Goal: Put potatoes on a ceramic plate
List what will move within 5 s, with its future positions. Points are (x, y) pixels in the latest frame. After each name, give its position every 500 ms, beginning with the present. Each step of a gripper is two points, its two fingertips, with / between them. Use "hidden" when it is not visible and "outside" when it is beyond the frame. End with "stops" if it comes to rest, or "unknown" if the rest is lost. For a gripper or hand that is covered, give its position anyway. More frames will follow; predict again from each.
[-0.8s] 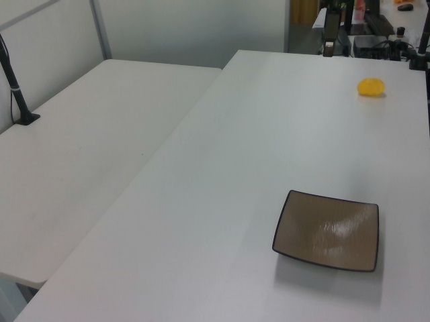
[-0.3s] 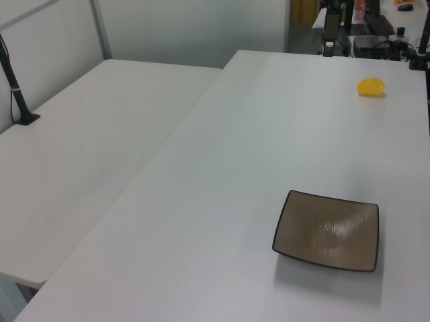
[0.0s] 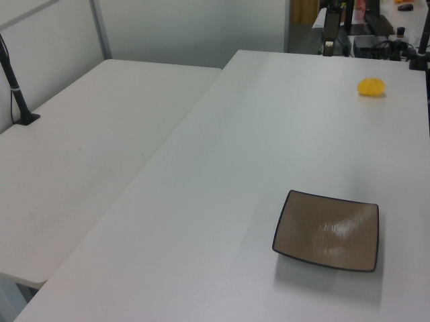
gripper: (330, 46)/(328, 57) (328, 41)/(334, 52) (333, 35)/(337, 46) (351, 21)/(350, 31) (360, 17)/(358, 28) (365, 36)/(364, 49) (364, 57)/(363, 70) (371, 68)/(373, 81) (369, 76)/(372, 91) (368, 82)/(371, 96) (369, 88)/(372, 98)

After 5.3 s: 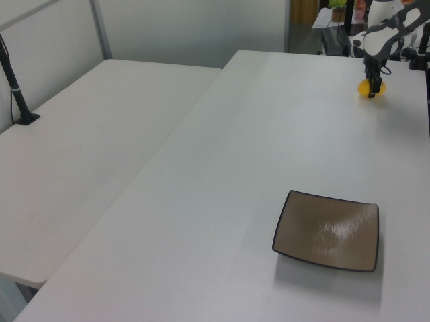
yellow potato: (372, 88) (372, 62) (367, 43) (350, 49) (340, 76) (338, 123) (332, 178) (326, 218) (328, 229) (327, 235) (327, 235)
gripper: (368, 87)/(371, 97) (368, 64)/(372, 72) (362, 48)/(366, 55) (347, 54)/(350, 62) (334, 80)/(336, 90) (340, 121)/(342, 136) (331, 181)/(330, 199) (327, 212)/(325, 231) (327, 228)/(324, 249) (322, 206)/(317, 232) (329, 131)/(318, 150)

